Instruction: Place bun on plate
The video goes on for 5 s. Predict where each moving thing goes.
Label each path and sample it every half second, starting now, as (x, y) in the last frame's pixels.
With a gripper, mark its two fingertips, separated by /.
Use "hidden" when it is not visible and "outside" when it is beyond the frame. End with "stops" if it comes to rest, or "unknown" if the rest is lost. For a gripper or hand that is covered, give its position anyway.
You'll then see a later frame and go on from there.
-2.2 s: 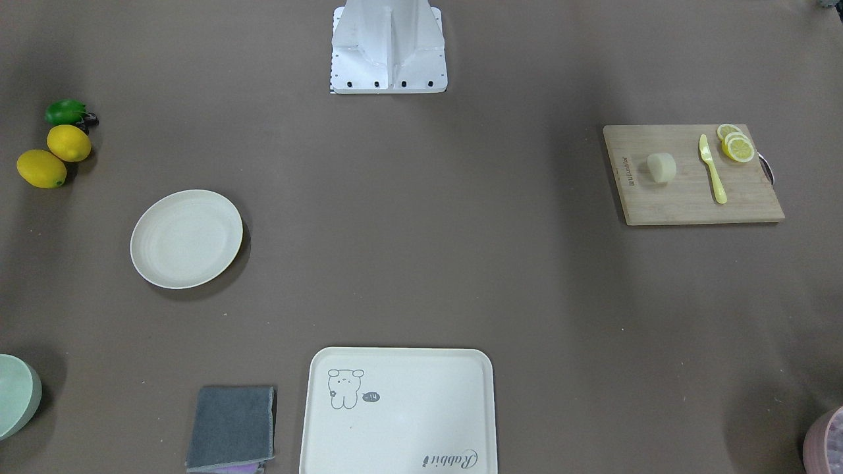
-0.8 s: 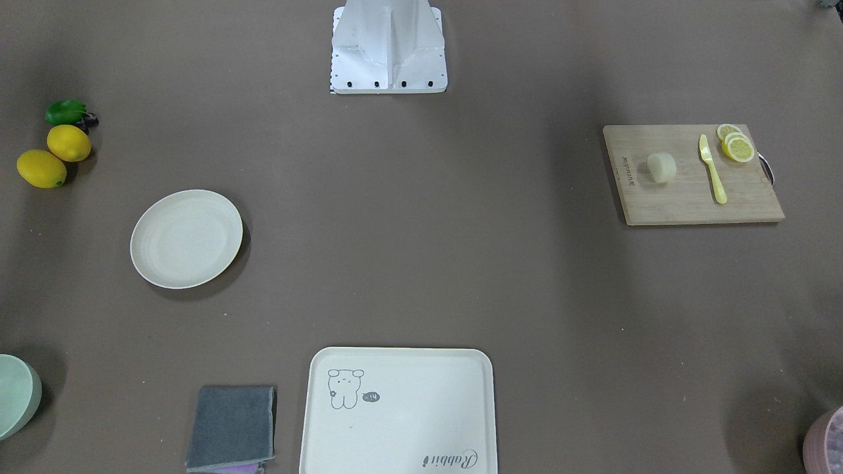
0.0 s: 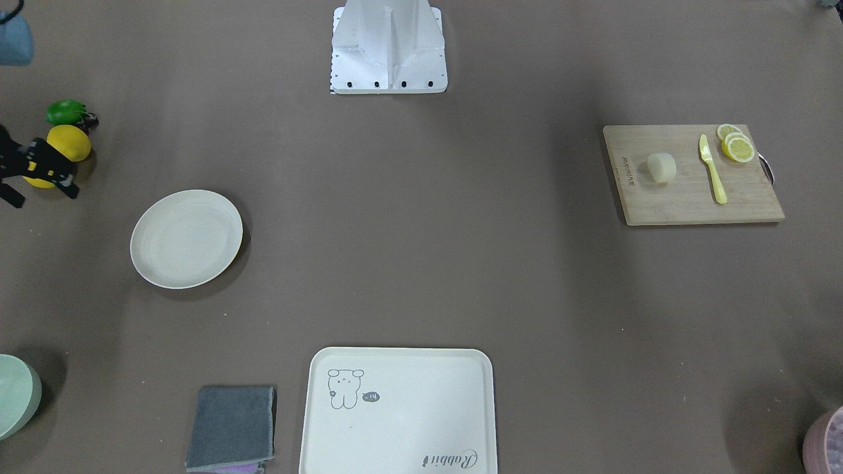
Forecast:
round cream plate: (186, 238) (186, 238) (208, 234) (276, 220) (344, 207) (383, 191) (392, 188) stops
pale steamed bun: (661, 167) (661, 167) (661, 167) (661, 167) (661, 167) (661, 167) (661, 167) (661, 167) (661, 167) (661, 167) (643, 164)
robot's left gripper: outside outside outside outside outside outside outside/(800, 163) (739, 184)/(698, 179) (707, 180)/(668, 177) (686, 178)/(653, 175) (656, 176)/(649, 175)
robot's right gripper: (76, 195)/(24, 203) (160, 221)/(120, 223) (165, 227)/(136, 226) (189, 230)/(187, 230) (286, 205)/(284, 205) (349, 177)/(345, 177) (350, 183)/(319, 184) (247, 206)/(197, 209) (80, 211)/(18, 219) outside outside

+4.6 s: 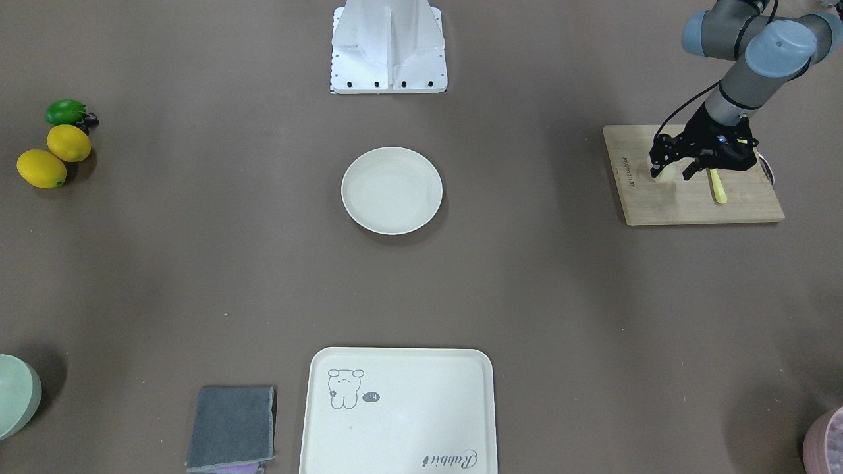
pale steamed bun: (661, 167) (639, 164) (554, 173) (464, 187) (398, 208) stops
robot's left gripper: (682, 179)/(653, 176) (646, 176)/(641, 175) (541, 187)/(536, 187) (435, 194)/(430, 194) (424, 185)/(400, 184) (486, 177)/(441, 176) (690, 196)/(637, 190) outside outside outside outside

